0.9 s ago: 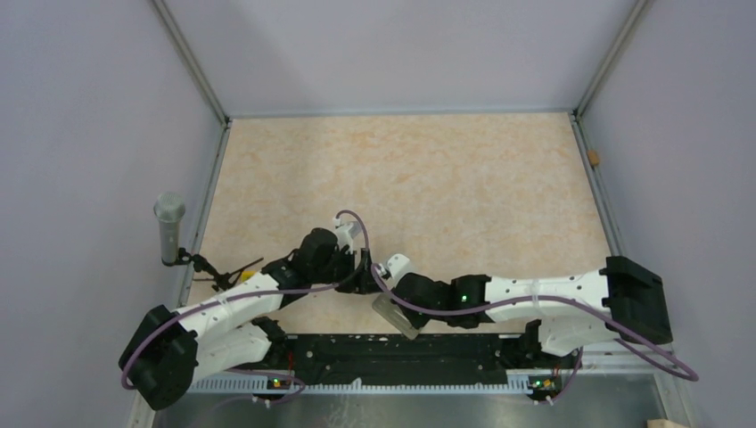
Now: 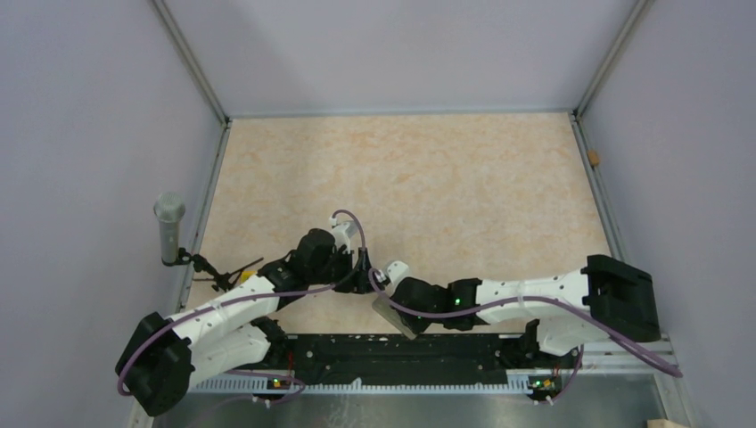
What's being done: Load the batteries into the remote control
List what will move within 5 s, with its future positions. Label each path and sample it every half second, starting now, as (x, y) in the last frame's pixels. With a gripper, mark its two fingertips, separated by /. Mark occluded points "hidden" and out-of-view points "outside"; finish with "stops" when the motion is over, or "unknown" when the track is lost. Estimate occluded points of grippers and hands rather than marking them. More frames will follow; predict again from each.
white remote control: (396, 316) (396, 316) (396, 316) (396, 317) (399, 314) (404, 283) (397, 274) (392, 270) stops
robot's left gripper: (364, 284)/(383, 286) (360, 283)/(381, 284) (357, 282)/(379, 283) (356, 282)/(378, 284) (359, 284)/(380, 285) (373, 275)/(388, 275) (385, 257)/(390, 259) (387, 254)/(387, 259) (386, 252)/(384, 258) (386, 253)/(386, 256) (388, 250)/(391, 250)
robot's right gripper: (403, 320)/(407, 317) (401, 316)/(417, 297) (400, 327)/(416, 308) (397, 329)/(412, 311) (399, 324)/(410, 312) (404, 297)/(416, 288) (397, 279)/(405, 273) (392, 282)/(394, 277) (390, 284)/(392, 279) (390, 284)/(392, 279) (394, 282)/(405, 270)

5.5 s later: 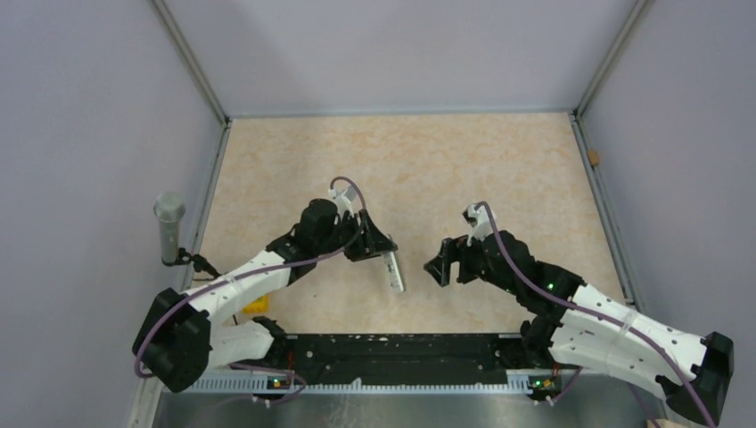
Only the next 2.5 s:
white remote control: (393, 265) (394, 271) (398, 278) (405, 277) stops
robot's left gripper: (385, 250)/(396, 246) (388, 258)/(402, 253) (392, 265)/(406, 261) (390, 262)/(417, 254) (384, 253)/(414, 252) (362, 240)/(391, 247)
robot's right gripper: (425, 264)/(451, 254) (438, 264)/(466, 256) (438, 265)/(466, 257) (438, 266)/(467, 258) (443, 249)/(475, 243) (443, 251)/(474, 243)

